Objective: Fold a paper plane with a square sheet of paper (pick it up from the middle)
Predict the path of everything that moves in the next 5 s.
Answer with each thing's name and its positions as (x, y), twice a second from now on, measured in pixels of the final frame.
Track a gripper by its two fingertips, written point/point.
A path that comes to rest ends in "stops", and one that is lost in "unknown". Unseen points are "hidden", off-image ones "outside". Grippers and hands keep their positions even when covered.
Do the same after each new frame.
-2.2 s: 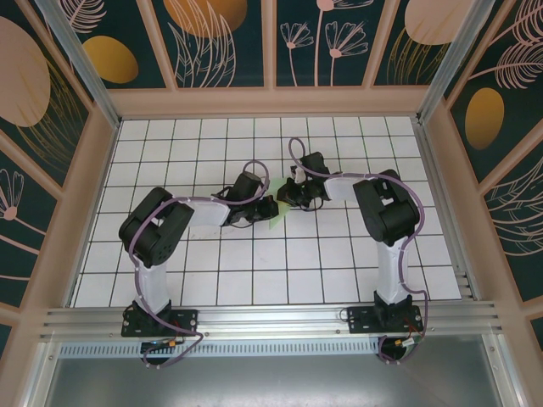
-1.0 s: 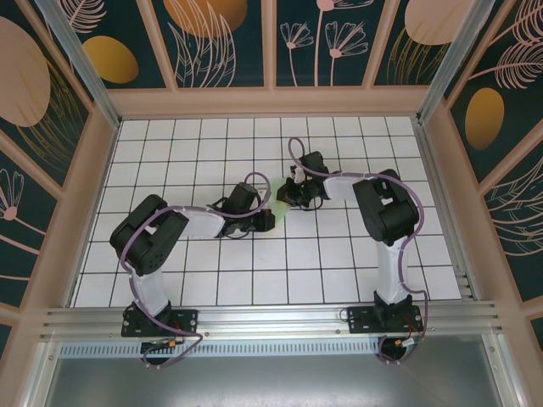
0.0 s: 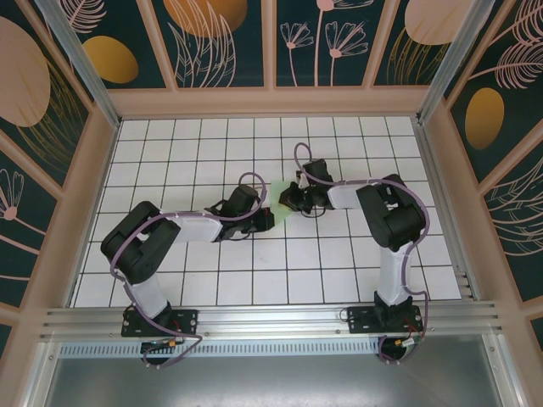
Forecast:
light green folded paper: (282, 200) (282, 200) (281, 200) (281, 200) (281, 200) (281, 200) (281, 201) (280, 201) (278, 200) (276, 183) (274, 173)
robot's left gripper: (273, 221)/(273, 221) (271, 224)/(272, 224) (271, 224)/(272, 224) (271, 225)/(272, 225) (271, 225)/(272, 225) (271, 225)/(274, 225) (245, 193)/(262, 187) (228, 202)/(251, 193) (231, 201)/(253, 192) (245, 200)/(261, 190) (263, 188)/(270, 180)
robot's right gripper: (280, 203)/(281, 204) (280, 205)/(282, 206) (275, 214)/(277, 214) (277, 205)/(278, 206) (284, 189)/(285, 190) (296, 176)/(298, 177) (287, 187)/(295, 191) (278, 197)/(285, 201) (275, 197)/(277, 198) (278, 180)/(278, 180) (275, 170)/(275, 170)

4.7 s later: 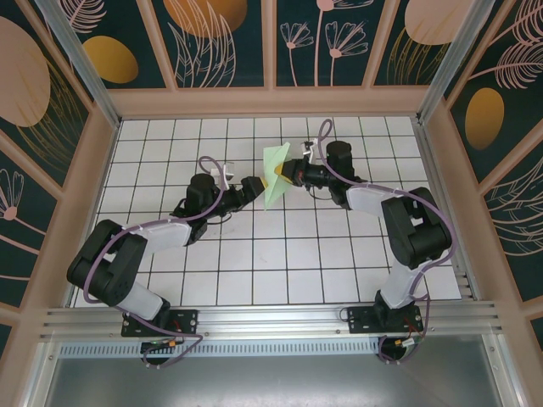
light green folded paper: (276, 173) (274, 173) (271, 173) (267, 174) hidden hidden (242, 192) (250, 194) (259, 197) (267, 199) (267, 199)
robot's left gripper: (254, 194)/(266, 184) (262, 190)/(269, 180) (265, 186)/(268, 181) (262, 184)/(262, 184) (237, 182)/(238, 182) (238, 203)/(245, 203) (223, 189)/(246, 181) (195, 207)/(217, 192) (200, 204)/(221, 189) (210, 201)/(229, 187) (222, 197)/(238, 183)
robot's right gripper: (276, 170)/(276, 170) (274, 169)/(274, 169) (271, 169)/(272, 170) (278, 172)/(284, 180) (298, 177)/(317, 186) (306, 185)/(325, 195) (289, 196)/(300, 201) (239, 198)/(246, 200) (246, 209)/(252, 209) (269, 207)/(276, 207) (269, 204)/(276, 206)

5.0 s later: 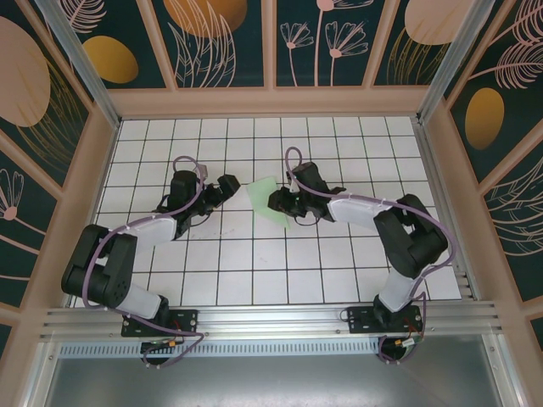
robot's left gripper: (222, 197)/(238, 183) (233, 203)/(248, 189) (250, 209)/(263, 196) (254, 211)/(267, 199) (260, 205)/(266, 200) (259, 202)/(259, 202) (261, 202)/(261, 202) (261, 202)/(262, 202) (261, 202)/(262, 202) (254, 200)/(261, 192) (236, 193)/(247, 181)
robot's right gripper: (269, 204)/(276, 206) (274, 208)/(280, 210) (279, 207)/(284, 210) (280, 207)/(285, 210) (279, 207)/(285, 210) (278, 209)/(284, 211) (271, 201)/(288, 195) (268, 215)/(282, 206) (268, 214)/(278, 206) (271, 212)/(273, 210) (274, 211)/(275, 210)

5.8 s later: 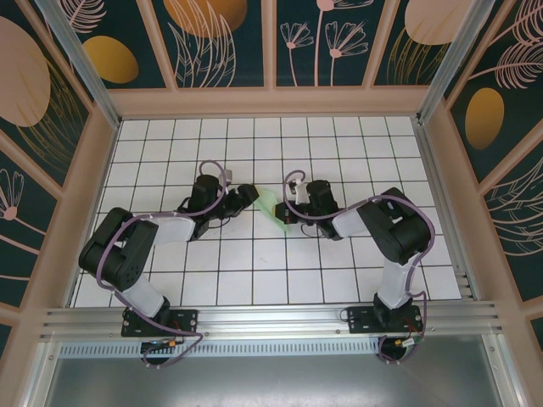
robot's left gripper: (250, 201)/(259, 193) (255, 203)/(263, 196) (258, 207)/(265, 201) (263, 206)/(268, 202) (263, 207)/(266, 205) (264, 206)/(266, 204) (263, 207)/(266, 206) (263, 208)/(265, 206) (262, 206)/(266, 204) (260, 208)/(263, 206) (257, 209)/(260, 207)

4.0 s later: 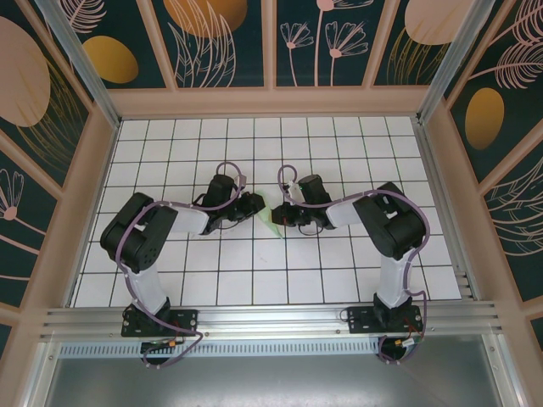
robot's right gripper: (270, 218)/(271, 218) (270, 218)/(270, 218) (269, 218)/(270, 218) (268, 218)/(271, 218) (269, 218)/(271, 218) (271, 225)/(272, 225) (272, 227)/(274, 228) (275, 232)/(276, 233) stops

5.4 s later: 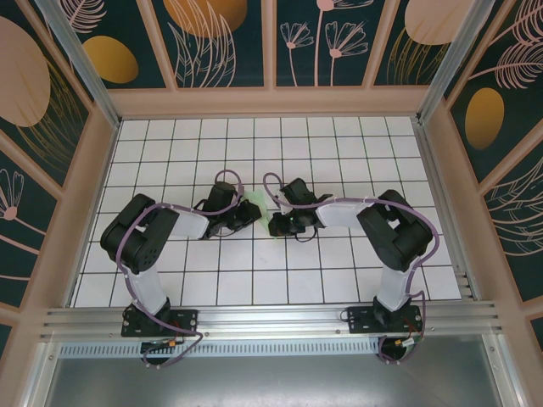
robot's right gripper: (271, 232)/(273, 232) (273, 233)/(275, 233) (274, 236)/(275, 236) (274, 224)/(278, 224) (262, 226)/(265, 226) (265, 229)/(267, 228) (266, 231)/(269, 230) (270, 233)/(272, 233) (277, 239)/(278, 238) (269, 226)/(270, 226) (270, 231)/(271, 231)

